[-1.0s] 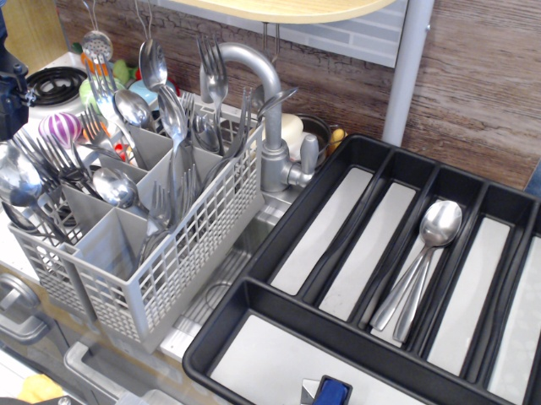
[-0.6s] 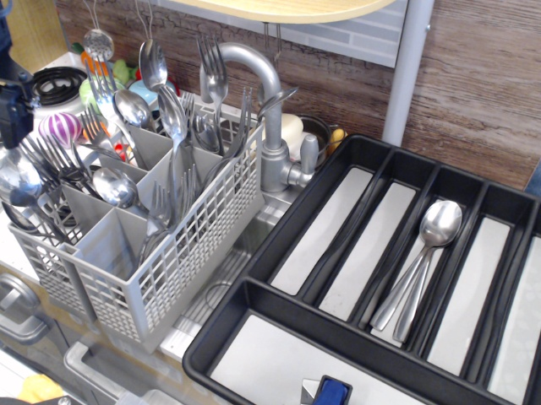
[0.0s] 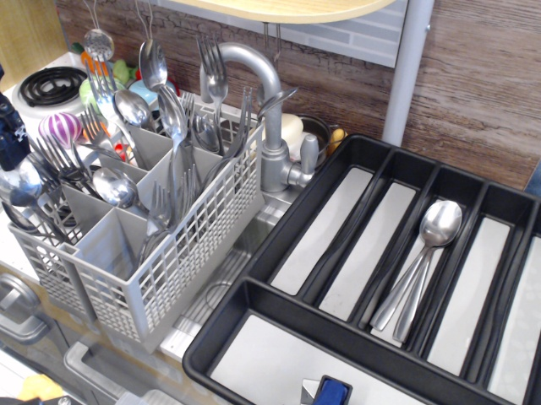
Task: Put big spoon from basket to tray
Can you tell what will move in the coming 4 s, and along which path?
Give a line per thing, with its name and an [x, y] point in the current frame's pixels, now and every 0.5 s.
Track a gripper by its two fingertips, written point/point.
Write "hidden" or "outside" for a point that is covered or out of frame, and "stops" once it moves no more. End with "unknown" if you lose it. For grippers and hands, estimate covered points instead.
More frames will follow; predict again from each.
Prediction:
big metal spoon: [44, 208] [51, 210] [69, 208] [70, 175] [112, 94] [219, 117] [323, 156] [427, 195] [442, 230]
dark blue robot gripper: [4, 172]/[19, 165] [24, 182]/[36, 175] [41, 182]/[51, 174] [69, 128]/[79, 122] [132, 23]/[142, 19] [236, 18]/[245, 15] [328, 65]/[339, 60] [420, 113]/[433, 106] [428, 161]/[440, 154]

